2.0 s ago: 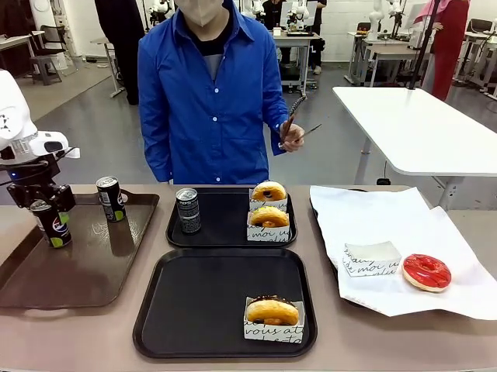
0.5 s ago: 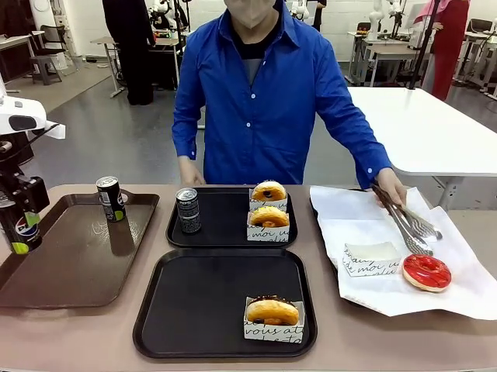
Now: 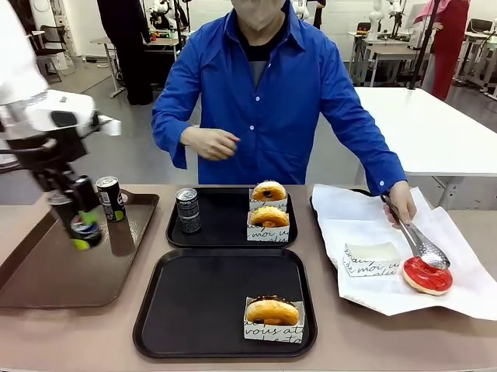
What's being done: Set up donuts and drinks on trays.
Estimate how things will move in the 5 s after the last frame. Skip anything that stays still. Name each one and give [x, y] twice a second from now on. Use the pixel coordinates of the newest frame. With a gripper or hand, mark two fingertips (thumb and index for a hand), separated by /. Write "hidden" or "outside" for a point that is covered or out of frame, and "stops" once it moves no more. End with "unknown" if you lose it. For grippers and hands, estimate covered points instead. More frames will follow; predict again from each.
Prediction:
black Pepsi can: [75, 220] [158, 226] [135, 248] [100, 255] [71, 261] [76, 261] [104, 257] [121, 264] [44, 280] [71, 269] [136, 250]
red glazed donut: [427, 275] [427, 275] [428, 274] [354, 200] [280, 137] [225, 126] [232, 153] [255, 223] [269, 267] stops
white paper box with lettering: [371, 260] [371, 260] [371, 260] [309, 209] [253, 163] [227, 145] [235, 168] [258, 239] [268, 276] stops
metal tongs: [415, 234] [413, 234] [415, 232] [359, 180] [306, 134] [275, 117] [290, 110] [328, 104] [335, 112] [316, 112] [294, 113]
hand on the left: [236, 142]/[238, 149] [323, 231]/[333, 243] [352, 253]/[362, 264] [291, 199]/[299, 213] [235, 152]/[242, 167] [209, 135]/[213, 147] [215, 155]/[220, 169] [236, 219]/[238, 238] [243, 242]/[244, 258] [212, 188]/[214, 197] [180, 182]/[175, 189]
hand on the right: [391, 208]/[408, 223] [388, 208]/[406, 226] [389, 209]/[407, 224] [352, 167]/[358, 181] [315, 130]/[312, 144] [287, 115]/[283, 129] [298, 114]/[297, 129] [328, 117]/[319, 127] [329, 122]/[322, 133] [312, 124]/[306, 135] [288, 123]/[286, 135]
robot's left gripper: [88, 222]/[70, 212] [170, 231]/[157, 219] [138, 254]/[129, 239] [86, 263]/[79, 245] [83, 267]/[77, 249] [84, 269]/[78, 250] [115, 265]/[110, 246] [140, 272]/[136, 253] [45, 294]/[47, 268] [57, 285]/[56, 261] [142, 258]/[136, 239]

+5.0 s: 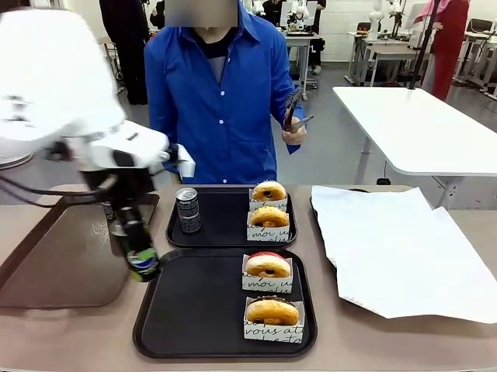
black Pepsi can: [136, 250] [174, 249] [182, 253] [189, 257] stops
metal tongs: [294, 113] [295, 113] [301, 117] [308, 122] [313, 123] [314, 126] [314, 129] [313, 131] stops
hand on the right: [288, 123]/[286, 135] [289, 123]/[287, 135] [293, 126]/[296, 136] [298, 128]/[304, 138] [301, 128]/[308, 140] [302, 128]/[310, 141] [302, 129]/[310, 142] stops
robot's left gripper: [142, 258]/[136, 239] [190, 249]/[180, 235] [201, 252]/[188, 240] [202, 263]/[185, 246] [205, 261]/[186, 242] [195, 243]/[173, 223] [146, 204]/[122, 189] [133, 207]/[102, 197] [134, 204]/[104, 194] [27, 158]/[26, 174] outside

